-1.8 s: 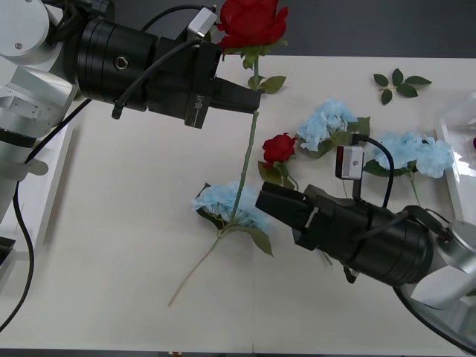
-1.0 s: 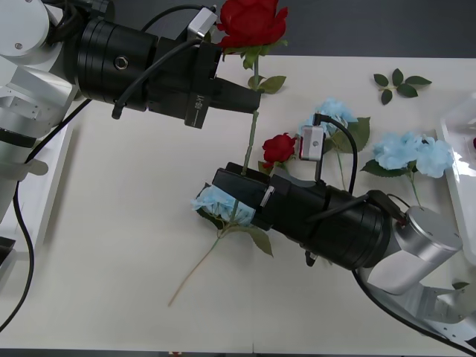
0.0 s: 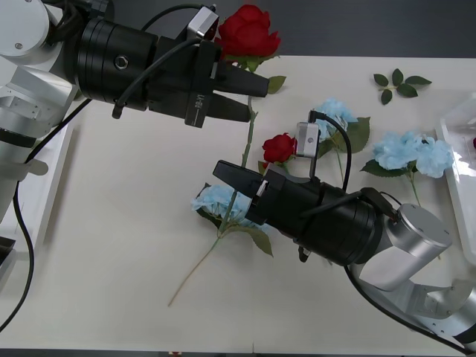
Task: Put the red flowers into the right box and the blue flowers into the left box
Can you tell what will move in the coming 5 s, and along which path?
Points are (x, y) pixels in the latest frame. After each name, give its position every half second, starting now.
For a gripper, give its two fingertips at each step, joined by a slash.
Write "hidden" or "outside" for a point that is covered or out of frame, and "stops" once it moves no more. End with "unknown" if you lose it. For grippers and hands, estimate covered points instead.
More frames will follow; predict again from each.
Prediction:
large red rose: (249, 95) (276, 87) (329, 78) (413, 89) (472, 108) hidden hidden hidden hidden hidden hidden
blue hydrangea: (225, 231) (225, 231) (225, 231) (225, 231) (225, 231) (225, 231) (225, 231) (225, 231) (225, 231) (225, 231) (209, 201)
robot's left gripper: (265, 89)/(251, 112) (268, 83)/(248, 117) (234, 107)/(213, 131) (186, 169)/(167, 166) (187, 218)/(166, 193) (205, 244)/(185, 211) (206, 258)/(185, 225) (223, 271)/(199, 239) (226, 275)/(200, 246) (220, 266)/(209, 253) (203, 234)/(203, 234)
robot's right gripper: (215, 164)/(215, 164) (228, 155)/(229, 154) (305, 142)/(305, 141) (404, 141)/(404, 141) outside outside outside outside outside (458, 179)/outside (451, 187)/outside

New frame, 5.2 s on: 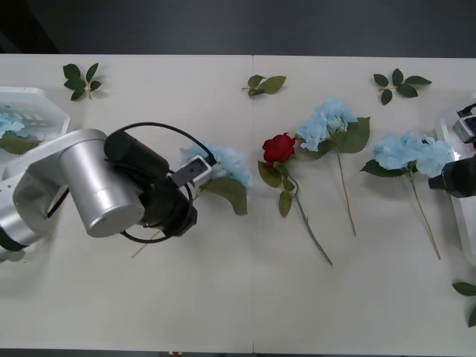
blue hydrangea: (202, 189) (128, 171) (103, 180) (104, 179) (104, 179) (104, 179) (104, 179) (105, 179) (107, 175) (78, 116) (12, 105)
blue hydrangea: (411, 177) (411, 177) (411, 177) (411, 177) (409, 177) (403, 169) (401, 133) (385, 97) (345, 76) (293, 73) (247, 69)
robot's left gripper: (184, 209)/(184, 209) (116, 167)/(116, 167) (80, 159)/(79, 159) (97, 173)/(73, 159) (101, 177)/(65, 146) (92, 195)/(60, 164) (88, 203)/(57, 172) (89, 197)/(77, 185) (85, 187)/(85, 187) (48, 145)/(48, 145) outside
robot's right gripper: (434, 184)/(472, 175) (406, 197)/(442, 188) (401, 193)/(437, 185) (387, 195)/(420, 190) (403, 191)/(412, 190) (399, 188)/(400, 188) (400, 146)/(400, 146) (374, 123)/(374, 123) (321, 103)/(321, 103) (264, 99)/(264, 99) (213, 100)/(214, 99)

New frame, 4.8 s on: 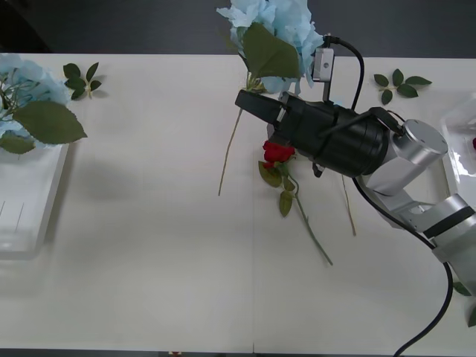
blue hydrangea: (19, 104) (2, 106) (3, 132) (8, 151) (13, 165) stops
blue hydrangea: (266, 68) (218, 70) (217, 66) (201, 70) (195, 74) (191, 74) (192, 71) (192, 71) (192, 72) (149, 71) (95, 70)
robot's left gripper: outside outside outside outside (4, 206)/outside (56, 193)/(41, 167) (96, 199)/(109, 175) (157, 190)/(162, 167) (176, 178)/(177, 176) (177, 177)/(177, 177) (159, 173)/(159, 173)
robot's right gripper: (236, 94)/(236, 94) (192, 96)/(192, 96) (192, 91)/(192, 91) (177, 94)/(177, 94) (169, 101)/(169, 101) (166, 99)/(166, 99) (167, 98)/(167, 98) (167, 96)/(167, 96) (167, 96)/(167, 96) (165, 96)/(168, 96) (158, 98)/(173, 95)

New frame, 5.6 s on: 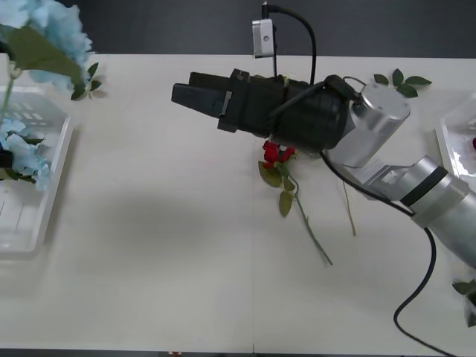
blue hydrangea: (31, 68) (2, 83) hidden (2, 130) (3, 136) (3, 137) (3, 137) hidden hidden hidden hidden
blue hydrangea: (335, 151) (335, 151) (335, 151) (335, 151) (335, 151) (335, 151) (335, 151) (335, 151) (332, 154) (318, 131) (302, 108)
robot's left gripper: (14, 160)/(14, 160) outside outside outside outside outside (40, 183)/(29, 150) (86, 194)/(89, 149) (94, 187)/(96, 142) (94, 189)/(96, 144) (93, 193)/(98, 148)
robot's right gripper: (171, 87)/(186, 77) (216, 116)/(234, 104) (284, 158)/(310, 143) (320, 152)/(351, 137) (328, 163)/(358, 147) (322, 164)/(353, 148) (317, 167)/(347, 150) (328, 162)/(342, 155) (333, 159)/(334, 159) (333, 140)/(334, 140) (307, 120)/(307, 120)

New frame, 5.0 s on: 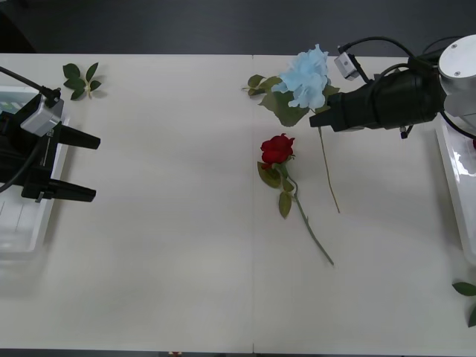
blue hydrangea: (305, 110) (259, 80) (224, 55) (217, 45) (218, 43) (217, 44) (167, 45) (98, 47) (34, 54) (0, 88) hidden
robot's left gripper: (93, 193)/(98, 147) (101, 182)/(100, 163) (148, 175)/(148, 172) (195, 164)/(189, 161) (207, 157)/(202, 155) (204, 155)/(204, 155) (204, 155)/(204, 155) (132, 142)/(132, 142) outside outside outside
robot's right gripper: (310, 121)/(310, 121) (261, 98)/(261, 98) (210, 67)/(210, 67) (202, 42)/(202, 42) (203, 42)/(203, 42) (202, 42)/(202, 42) (199, 47)/(203, 55) (198, 48)/(204, 55) (226, 110)/(239, 101) (253, 148)/(274, 132) (285, 170)/(310, 148)

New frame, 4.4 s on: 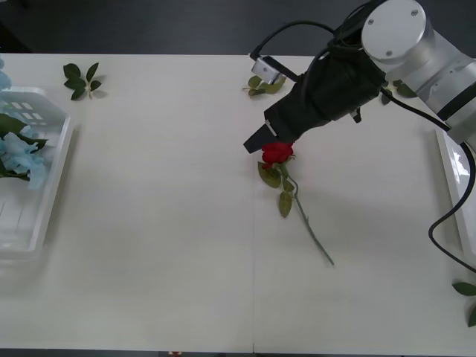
small red rose with leaves: (289, 187) (289, 187) (289, 187) (289, 187) (289, 187) (287, 189) (289, 187) (293, 183) (300, 172) (348, 133) (387, 118)
blue hydrangea: (10, 164) (10, 164) (10, 167) (10, 168) (10, 173) stops
blue hydrangea: (3, 137) (3, 137) (3, 141) (4, 144) (4, 147) (4, 147) (4, 147) hidden hidden hidden hidden
blue hydrangea: (0, 88) hidden (1, 131) (1, 132) (2, 135) (2, 135) (2, 135) hidden hidden hidden hidden
robot's left gripper: outside outside outside outside outside outside (21, 190)/(21, 145) (89, 164)/(89, 119) (108, 161)/(108, 116) stops
robot's right gripper: (248, 146)/(268, 129) (282, 167)/(307, 146) (284, 181)/(310, 157) (286, 175)/(312, 151) (290, 182)/(313, 159) (284, 180)/(301, 163) (287, 181)/(300, 168) (293, 174)/(294, 174) (289, 168)/(289, 168) (348, 120)/(348, 120) (437, 103)/(437, 103)

